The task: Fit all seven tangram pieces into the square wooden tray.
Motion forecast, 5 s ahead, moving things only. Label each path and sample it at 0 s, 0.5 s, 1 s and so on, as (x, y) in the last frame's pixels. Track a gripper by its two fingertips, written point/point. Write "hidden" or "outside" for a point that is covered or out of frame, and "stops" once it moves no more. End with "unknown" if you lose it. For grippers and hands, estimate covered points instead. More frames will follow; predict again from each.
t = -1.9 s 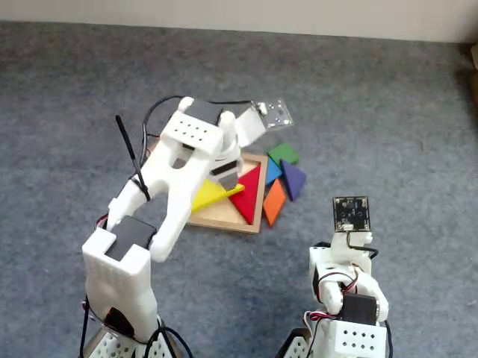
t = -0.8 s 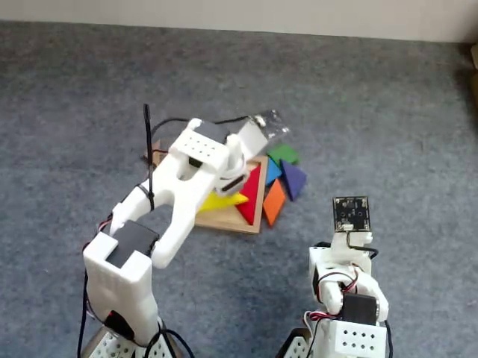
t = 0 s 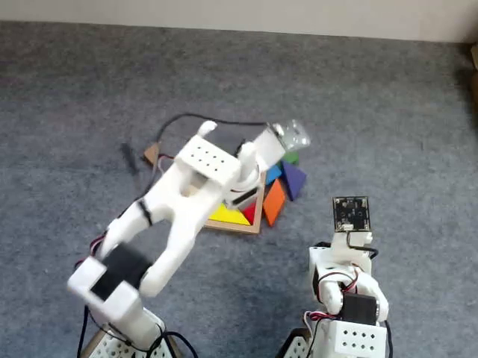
yellow triangle: (219, 209) (219, 209) (219, 209) (207, 216) (208, 219) (205, 223) stops
red triangle: (245, 192) (245, 192) (245, 192) (237, 204) (235, 203) stops
square wooden tray: (222, 189) (222, 189) (222, 189) (214, 198) (212, 200) (208, 204) stops
small tan triangle: (153, 154) hidden hidden hidden hidden hidden (152, 154) (152, 154) (151, 159) (147, 165) (142, 173)
left gripper: (229, 202)/(240, 209) (189, 190)/(201, 194) (179, 190)/(192, 192) (178, 189)/(187, 189) (173, 191)/(182, 192) (176, 186)/(191, 188) (143, 164)/(170, 166) (141, 155)/(174, 156) (142, 155)/(163, 158) (137, 154)/(152, 159) (131, 154)/(154, 161)

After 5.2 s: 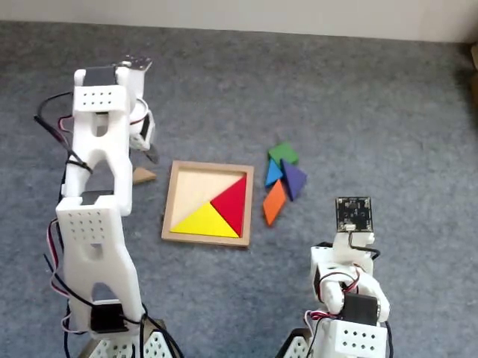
small tan triangle: (140, 176) (140, 176) (139, 176) (137, 175) (138, 176) (147, 174) (167, 173) (190, 177) (210, 177) (218, 176) (219, 178)
left gripper: (128, 154)/(157, 163) (126, 164)/(154, 175) (124, 171)/(151, 185) (127, 171)/(151, 184) (130, 171)/(150, 183) (142, 171)/(156, 181) (161, 170)/(175, 179) (184, 171)/(199, 177) (201, 175)/(216, 173) (207, 182)/(222, 169) (204, 180)/(220, 167)

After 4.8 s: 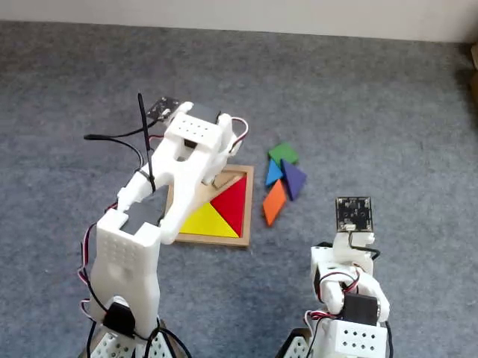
small tan triangle: (219, 178) (219, 178) (218, 178) (218, 178) (226, 177) (231, 176) stops
left gripper: (207, 182)/(223, 167) (200, 178)/(215, 167) (192, 174)/(207, 167) (185, 170)/(199, 166) (209, 174)/(221, 171) (217, 166)/(227, 165) (186, 156)/(197, 157) (148, 181)/(159, 182) (131, 222)/(142, 222) (117, 256)/(129, 254) (118, 258)/(130, 255)
right gripper: (324, 246)/(341, 248) (324, 246)/(341, 248) (324, 246)/(341, 248) (324, 246)/(341, 248) (324, 246)/(341, 248) (324, 246)/(341, 248) (324, 246)/(341, 248) (324, 246)/(341, 248) (324, 246)/(341, 248) (323, 242)/(341, 244) (319, 221)/(338, 222)

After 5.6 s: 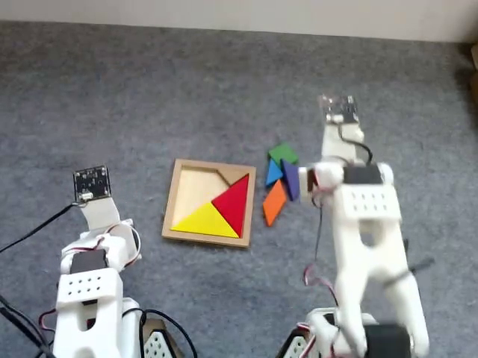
orange parallelogram: (274, 202) (274, 202) (274, 202) (274, 204) (274, 204) (273, 208) (279, 207) (245, 203) (221, 195) (202, 188) (202, 185)
left gripper: (119, 260)/(131, 257) (120, 261)/(131, 258) (120, 262)/(131, 259) (120, 262)/(131, 259) (120, 262)/(131, 259) (120, 262)/(131, 259) (120, 262)/(131, 259) (108, 264)/(119, 260) stops
right gripper: (314, 195)/(335, 195) (288, 196)/(311, 195) (261, 197)/(286, 195) (264, 201)/(288, 200) (264, 203)/(286, 202) (264, 207)/(282, 205) (270, 207)/(286, 205) (237, 204)/(251, 198) (214, 196)/(227, 189) (195, 205)/(210, 193) (204, 197)/(219, 187)

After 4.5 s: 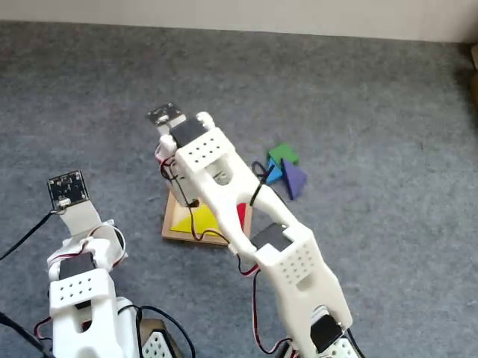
orange parallelogram: (202, 188) (202, 185) (202, 182) (198, 185) (190, 190) (186, 194) (184, 198) (181, 201) (181, 207) stops
right gripper: (195, 205)/(210, 193) (204, 197)/(219, 187) (213, 188)/(227, 181) (212, 187)/(225, 181) (203, 190)/(216, 183) (197, 192)/(210, 185) (192, 194)/(205, 187) (187, 195)/(199, 189) (183, 216)/(195, 208) (190, 215)/(202, 207) (212, 198)/(226, 191)

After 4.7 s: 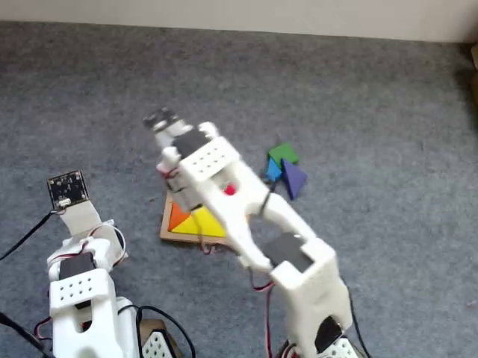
small blue triangle: (273, 172) (273, 172) (273, 172) (273, 172) (273, 173) (272, 175) (267, 181) hidden hidden hidden hidden
right gripper: (195, 210)/(207, 202) (223, 190)/(238, 184) (251, 170)/(270, 166) (273, 154)/(295, 151) (272, 154)/(295, 149) (273, 161)/(295, 151) (275, 169)/(293, 156) (251, 179)/(269, 166) (228, 188)/(246, 176) (209, 196)/(227, 183) (211, 196)/(229, 183)

